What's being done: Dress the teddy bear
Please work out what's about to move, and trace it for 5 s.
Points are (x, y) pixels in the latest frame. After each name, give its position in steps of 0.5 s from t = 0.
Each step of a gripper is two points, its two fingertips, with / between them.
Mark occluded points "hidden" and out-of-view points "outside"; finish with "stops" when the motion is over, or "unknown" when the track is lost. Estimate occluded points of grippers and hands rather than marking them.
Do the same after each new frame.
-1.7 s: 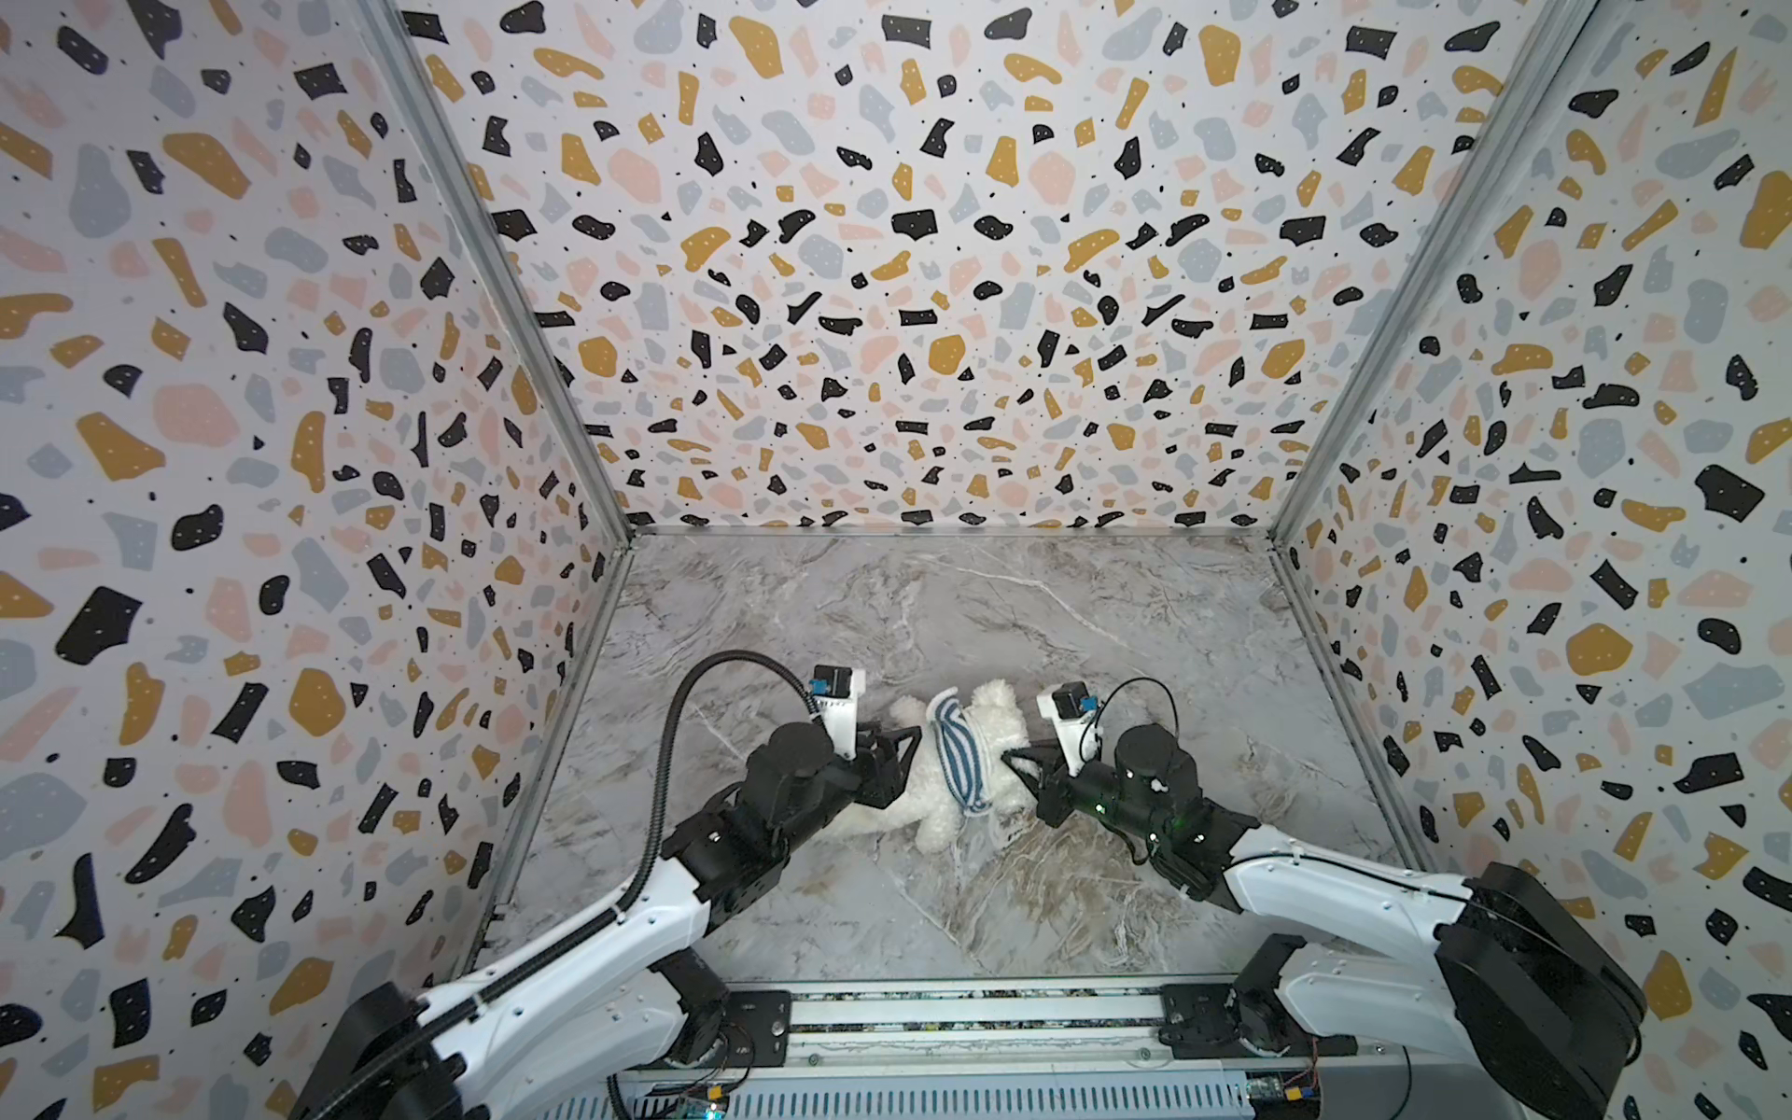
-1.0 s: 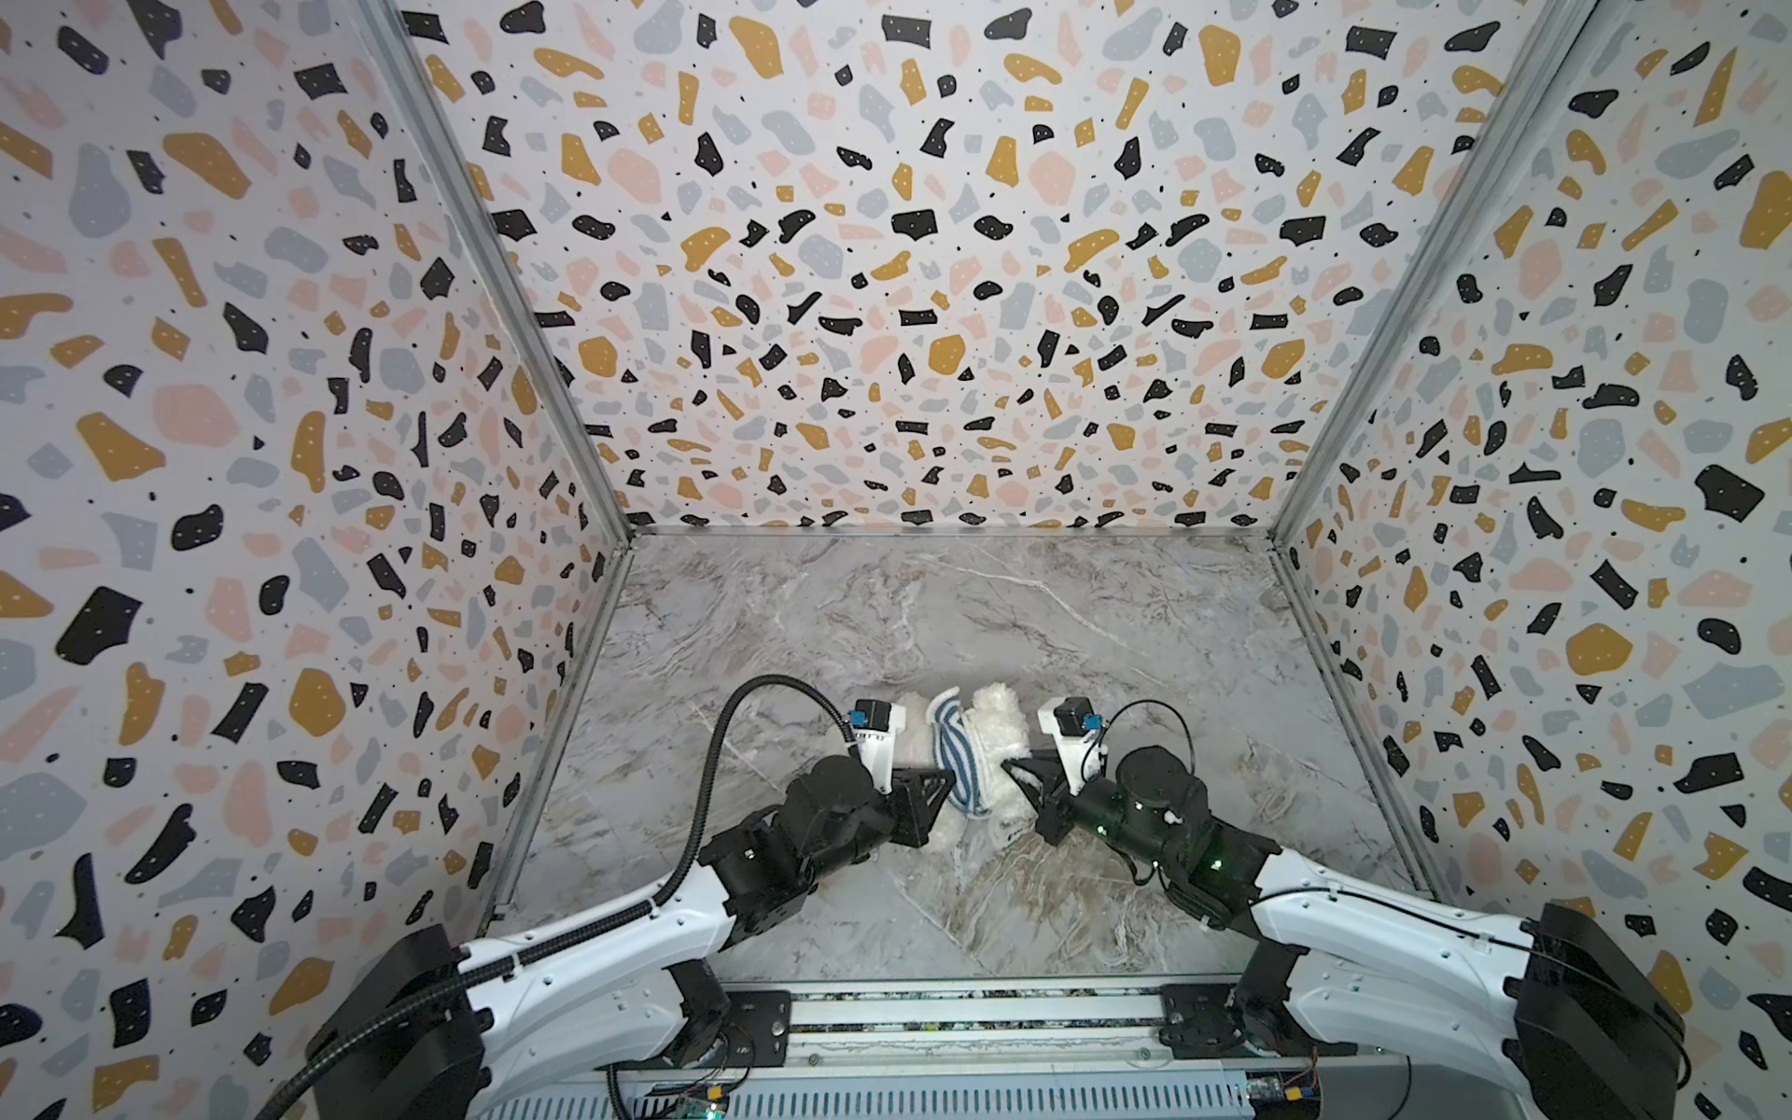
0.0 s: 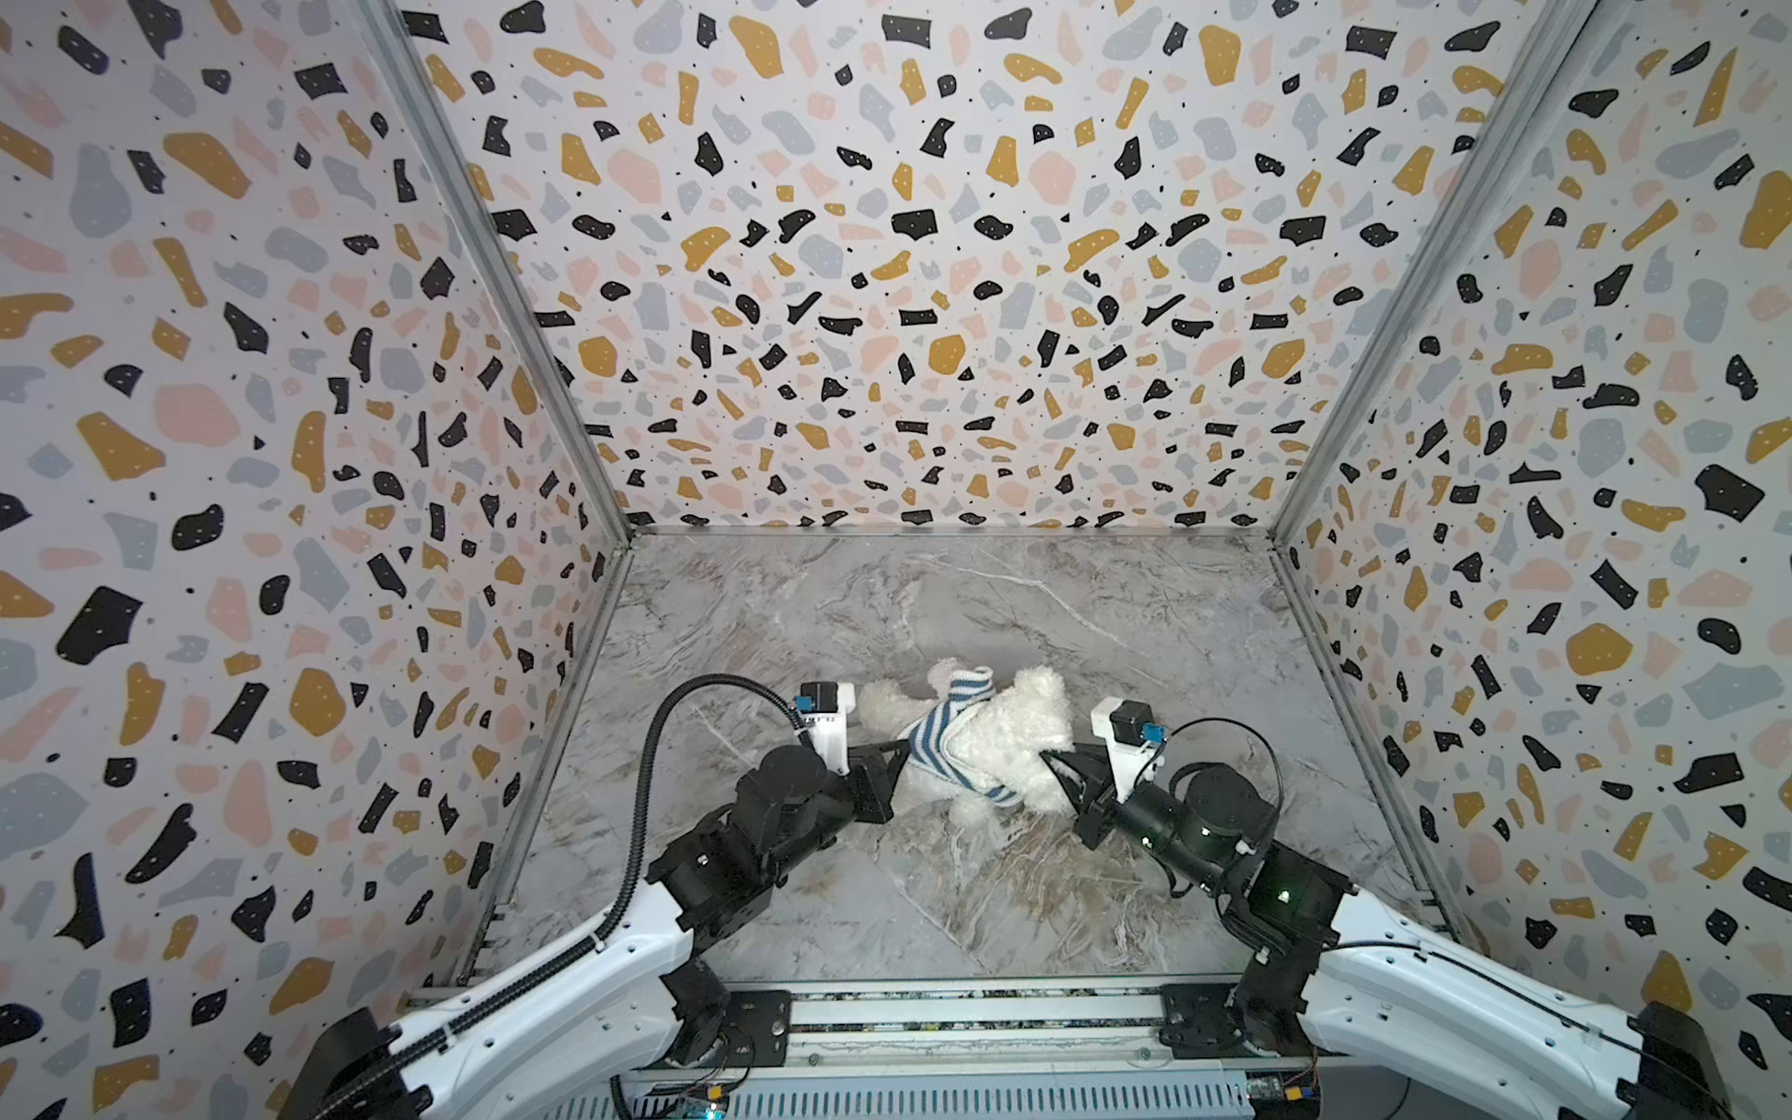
white teddy bear: (969, 745) (969, 747) (971, 764) (974, 774) (974, 776) (970, 764) (978, 742) (984, 731) (989, 729) (979, 750) (960, 796)
blue striped sweater: (952, 742) (954, 742) (955, 765) (953, 777) (945, 776) (948, 760) (962, 735) (970, 721) (975, 720) (981, 738) (991, 774)
left gripper: (910, 745)/(907, 753) (939, 760)/(936, 771) (950, 754)/(950, 765) (946, 742)/(946, 751) (924, 735)/(924, 743) (932, 734)/(934, 749) (958, 785)/(961, 796) (981, 813)/(986, 820) stops
right gripper: (1047, 748)/(1042, 756) (1045, 754)/(1037, 760) (1046, 779)/(1038, 786) (1051, 791)/(1043, 799) (1055, 792)/(1047, 801) (1047, 770)/(1038, 776) (1044, 738)/(1038, 745) (1046, 721)/(1040, 729) (1052, 718)/(1046, 726) (1071, 725)/(1054, 750) (1095, 744)/(1061, 795)

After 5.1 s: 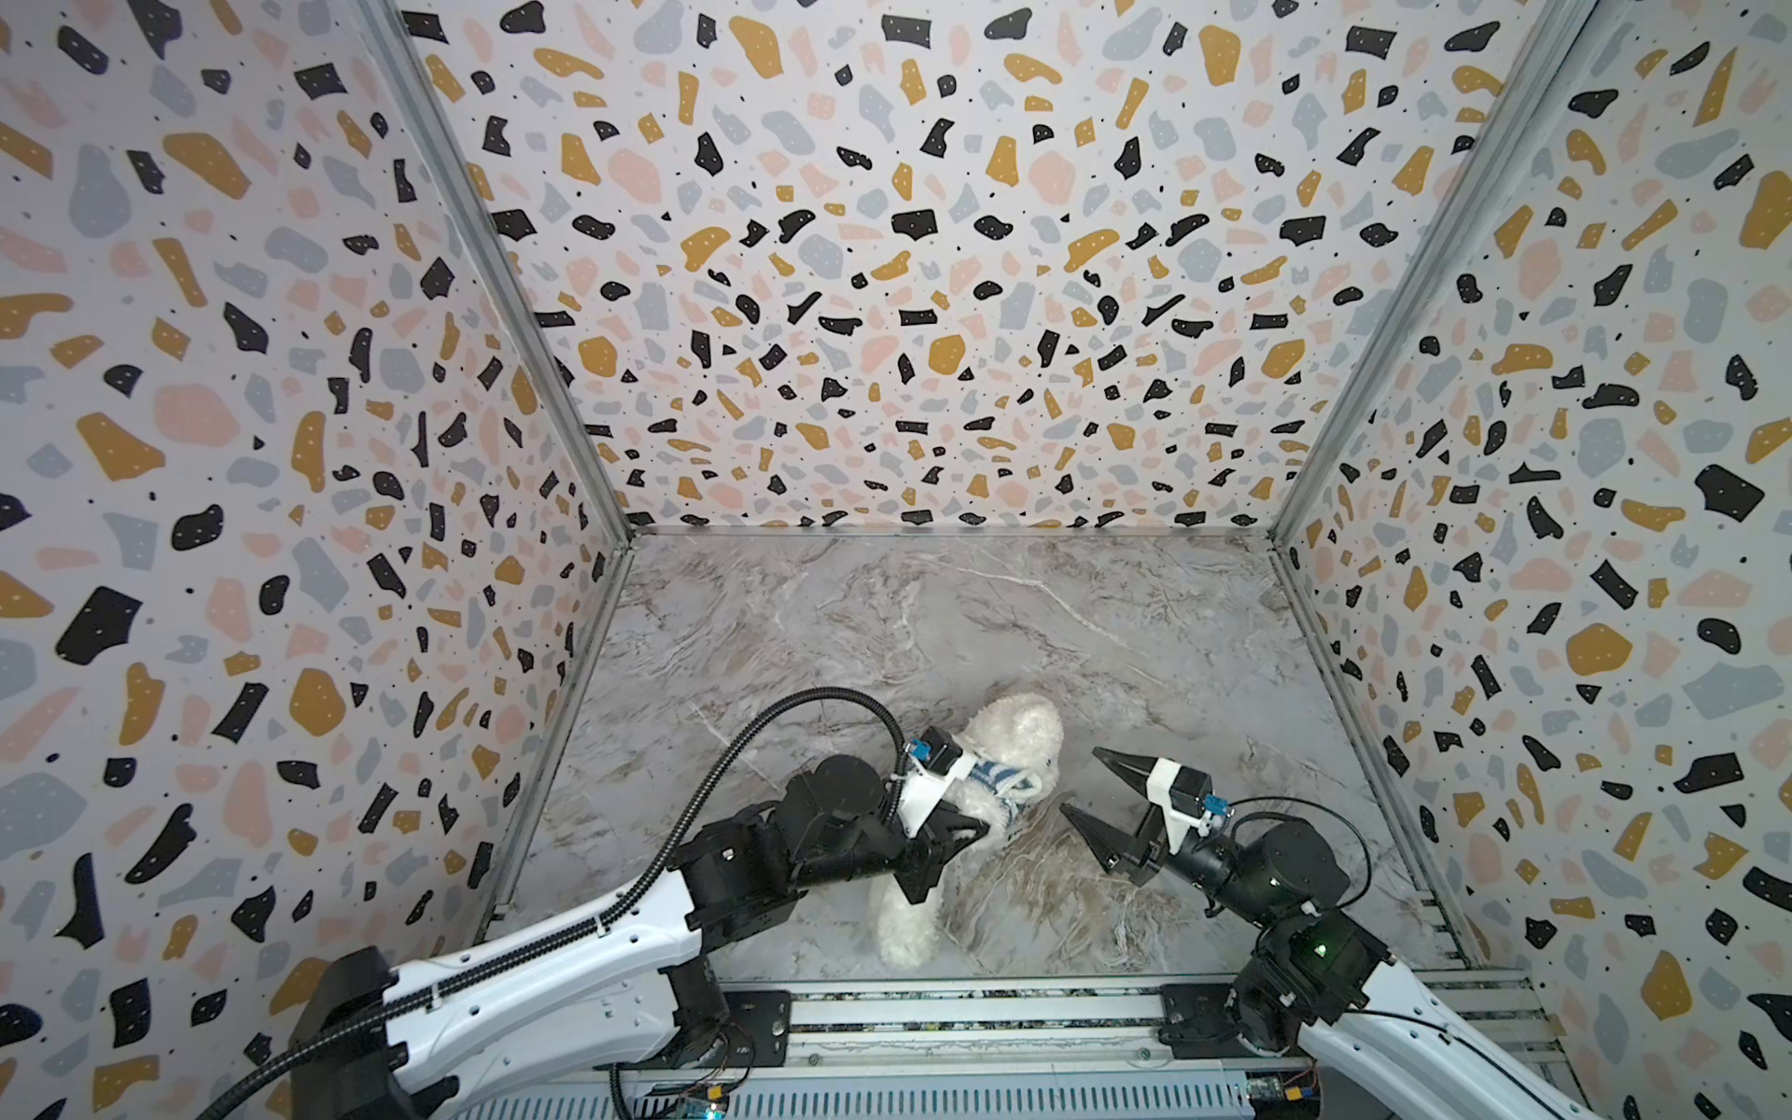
white teddy bear: (960, 809) (944, 846) (941, 853) (939, 854) (954, 805) (959, 795) stops
blue striped sweater: (994, 784) (988, 823) (984, 828) (983, 833) (983, 794) (980, 791) (976, 799) stops
left gripper: (983, 820)/(988, 832) (966, 854)/(972, 865) (964, 861)/(969, 872) (961, 862)/(967, 874) (936, 800)/(948, 815) (942, 789)/(951, 804) (957, 795)/(960, 807) (966, 799)/(966, 809) (966, 801)/(966, 809) (963, 793)/(963, 803) (954, 789)/(954, 799)
right gripper: (1095, 750)/(1061, 804) (1056, 753)/(1028, 818) (1049, 758)/(1018, 822) (1047, 779)/(1025, 812) (1049, 777)/(1039, 789) (1045, 780)/(1037, 789) (1039, 786)/(1031, 795) (1035, 796)/(1026, 805) (1033, 806)/(1025, 815) (1036, 800)/(1028, 808) (1048, 791)/(1039, 799)

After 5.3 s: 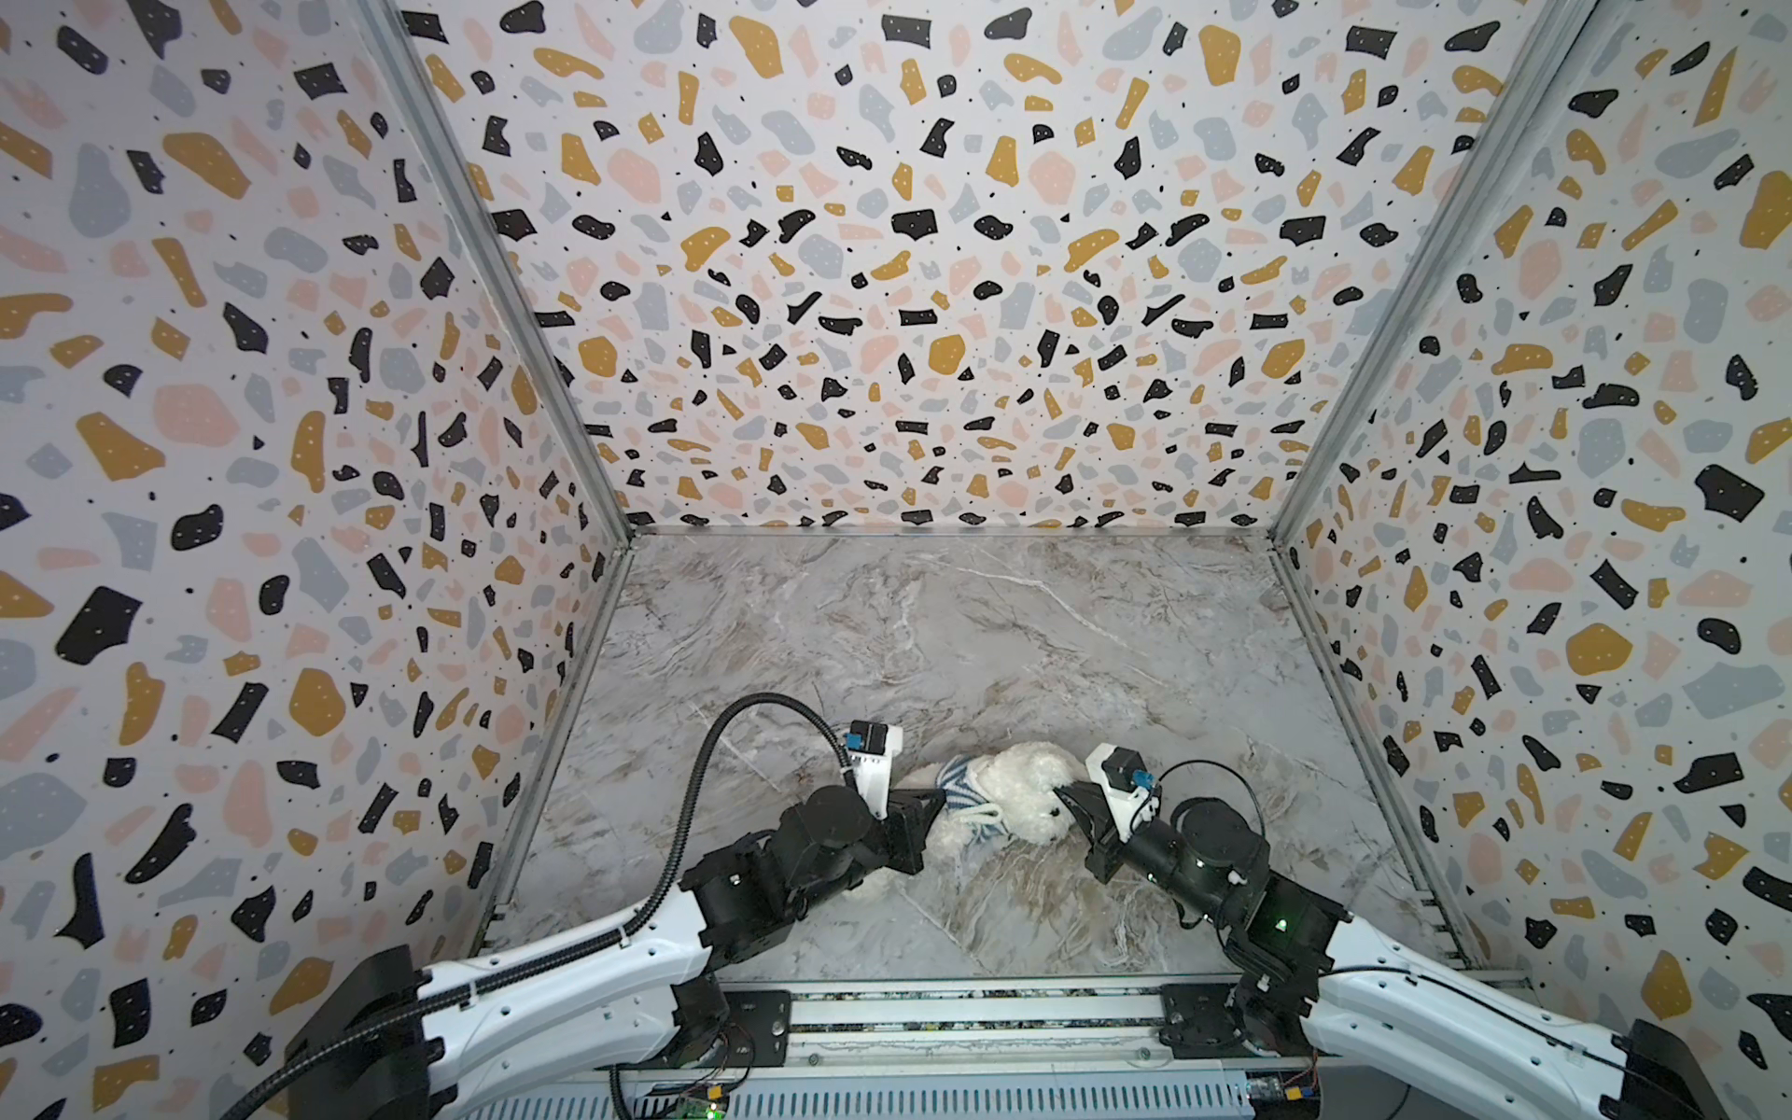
white teddy bear: (972, 806) (972, 806) (976, 814) (986, 818) (995, 814) (1004, 797) stops
blue striped sweater: (963, 801) (953, 802) (968, 816) (984, 825) (989, 820) (1005, 793) (1012, 778) stops
left gripper: (944, 792)/(944, 801) (927, 795)/(927, 804) (946, 818)/(948, 828) (963, 839)/(966, 850) (969, 842)/(972, 850) (973, 823)/(979, 833) (976, 811)/(985, 821) (989, 808)/(998, 818) (996, 801)/(1005, 810) (985, 780)/(993, 791) (996, 783)/(1004, 792)

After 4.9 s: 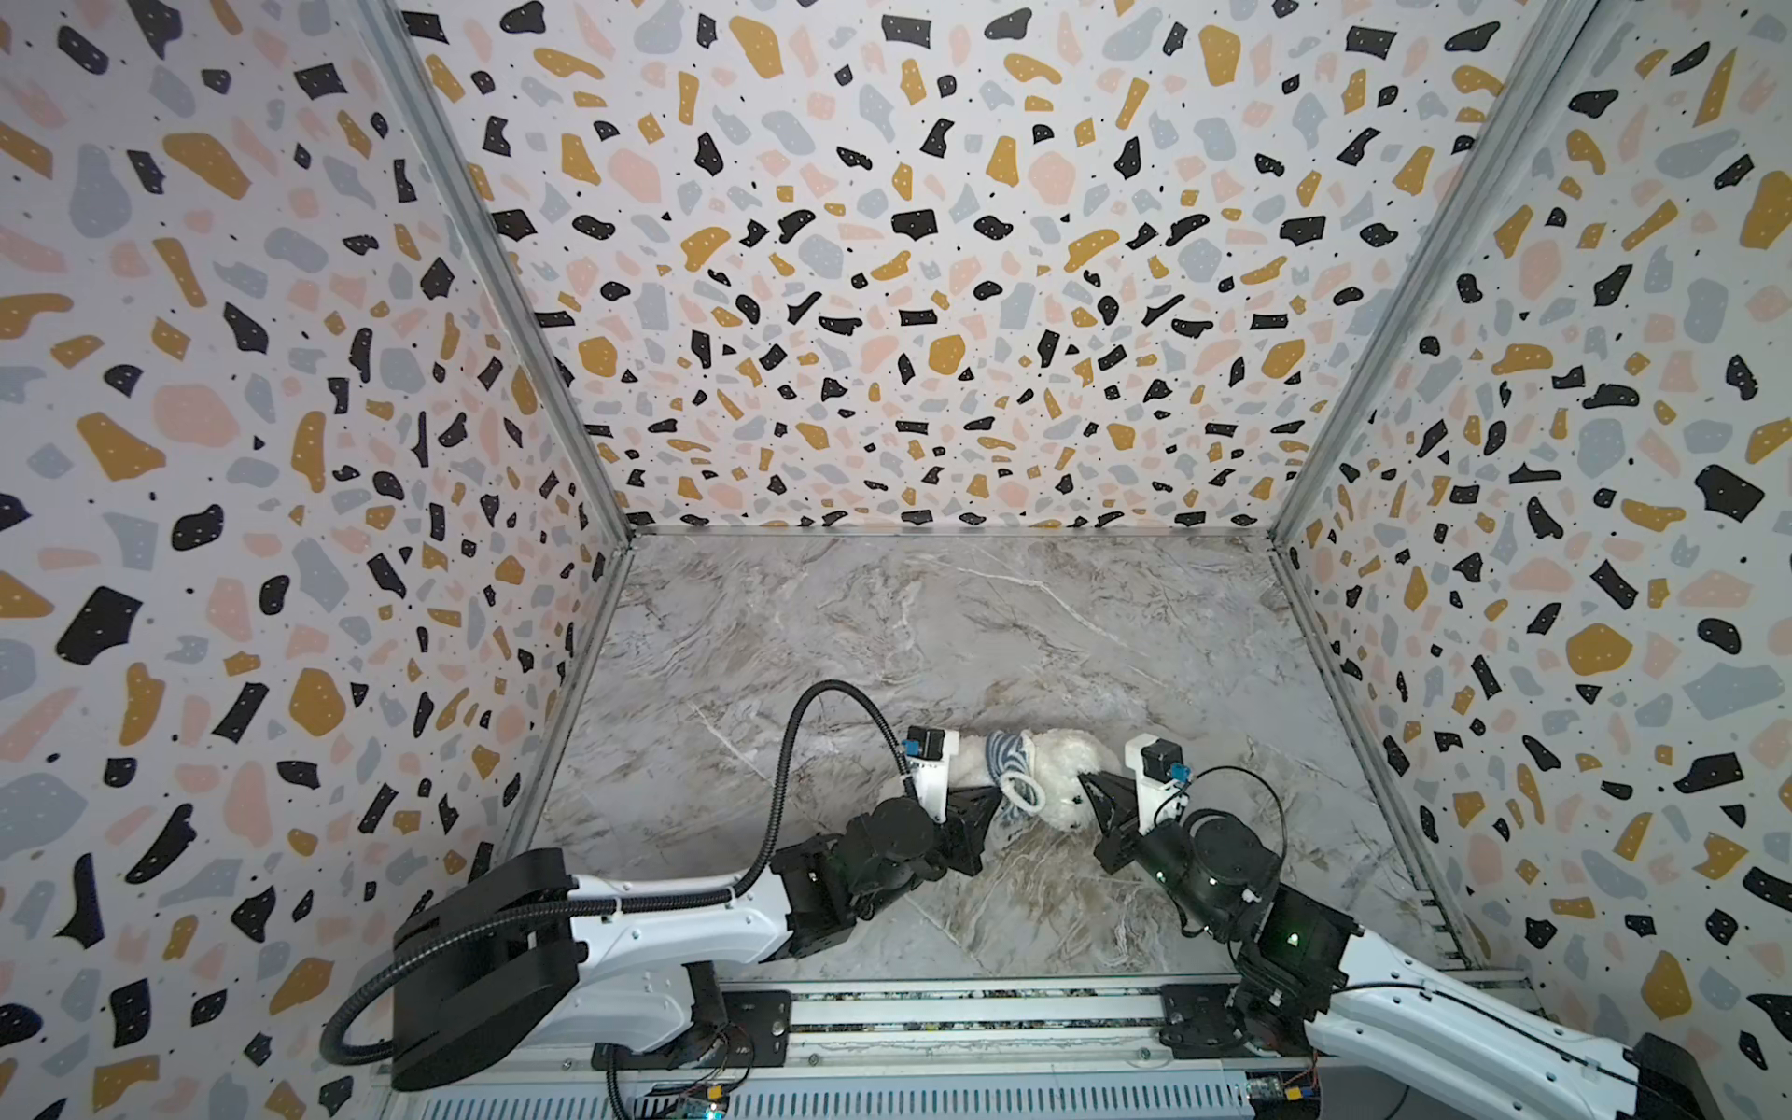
white teddy bear: (1008, 787) (1008, 787) (1008, 787) (1008, 787) (1007, 787) (1001, 787) (997, 790) (993, 792) (976, 789) (959, 785) (955, 786)
blue striped sweater: (1011, 773) (1014, 773) (1019, 773) (1026, 773) (1013, 776) (984, 780) (965, 785) (962, 788) (955, 793) (949, 799) (944, 816)
left gripper: (994, 787)/(1002, 795) (1002, 770)/(1011, 781) (1008, 776)/(1014, 787) (1019, 776)/(1022, 785) (1000, 780)/(1002, 788) (958, 790)/(961, 798) (927, 801)/(930, 810) (932, 801)/(938, 810) (946, 789)/(965, 799) (960, 778)/(992, 788) (963, 769)/(992, 781)
right gripper: (1086, 770)/(1078, 776) (1086, 770)/(1078, 776) (1084, 776)/(1075, 781) (1081, 776)/(1072, 781) (1081, 776)/(1073, 782) (1084, 779)/(1075, 785) (1083, 781)/(1075, 787) (1077, 778)/(1068, 784) (1060, 763)/(1048, 773) (1043, 748)/(1027, 761) (1030, 745)/(1015, 768)

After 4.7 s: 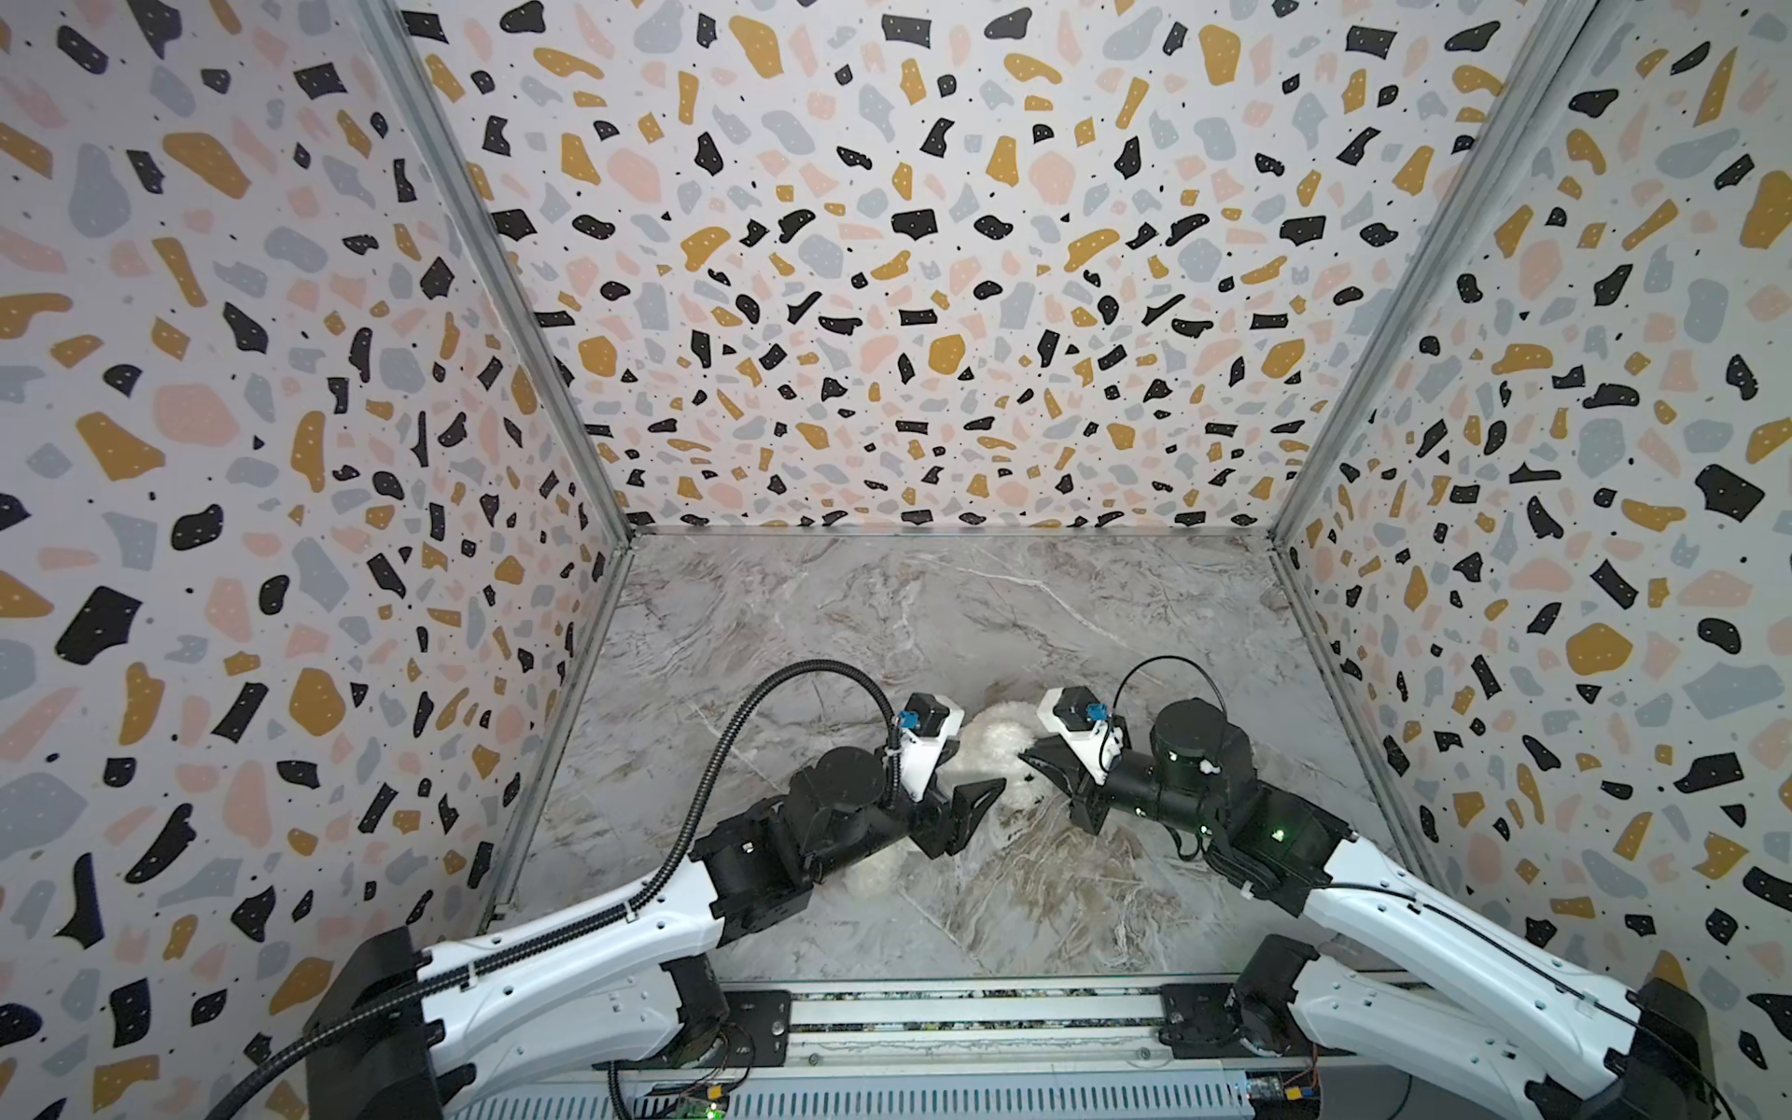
white teddy bear: (952, 784) (957, 787) (964, 790) (981, 796) (995, 822) (1001, 830) (1005, 836) (1000, 797) (995, 762) (1001, 764) (1012, 778)
blue striped sweater: (946, 801) (942, 826) (938, 847) (938, 857) (938, 884) (938, 897) (938, 906) (968, 858) (1014, 781) (1025, 760) (1016, 775)
left gripper: (966, 773)/(1002, 784) (961, 767)/(985, 779) (956, 765)/(969, 778) (949, 784)/(956, 795) (950, 808)/(952, 819) (951, 816)/(954, 829) (952, 820)/(955, 834) (945, 773)/(963, 799) (924, 755)/(954, 781) (924, 773)/(952, 792) (941, 787)/(966, 804)
right gripper: (1036, 742)/(1019, 756) (1027, 747)/(1013, 776) (1028, 757)/(1016, 807) (1067, 781)/(1046, 867) (1080, 782)/(1044, 875) (1087, 785)/(1057, 879) (1088, 815)/(1070, 876) (1080, 806)/(1070, 825) (1065, 753)/(1058, 767) (1046, 744)/(1044, 758) (1031, 762)/(1028, 774)

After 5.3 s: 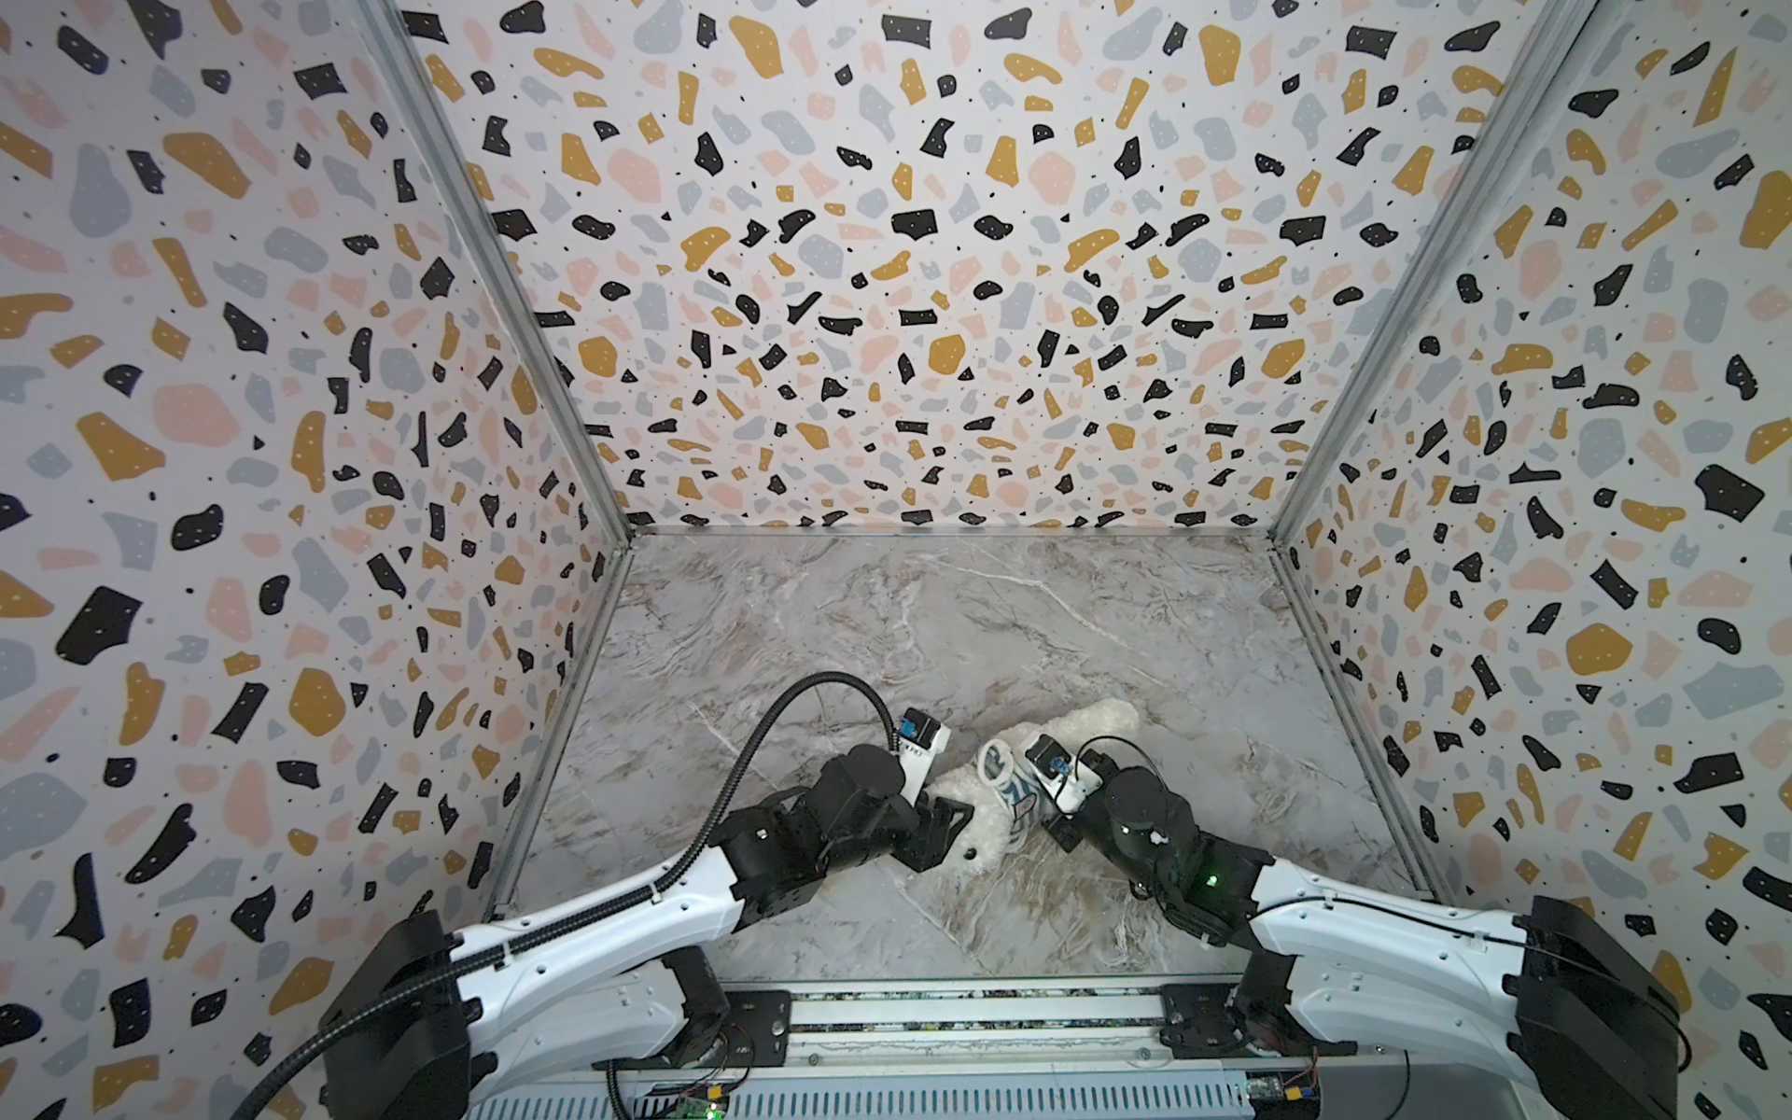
white teddy bear: (1019, 787) (1015, 790) (1011, 792) (1000, 804) (986, 801) stops
blue striped sweater: (1011, 784) (1007, 790) (1002, 795) (1000, 801) (983, 787) (974, 781) (977, 788) (984, 796) stops
left gripper: (952, 795)/(974, 812) (944, 801)/(960, 825) (935, 806)/(946, 837) (938, 823)/(946, 854) (874, 820)/(946, 871) (868, 823)/(941, 874) (880, 835)/(952, 885) (889, 844)/(962, 894) (889, 847)/(963, 896) (888, 848)/(963, 896) (872, 848)/(950, 892)

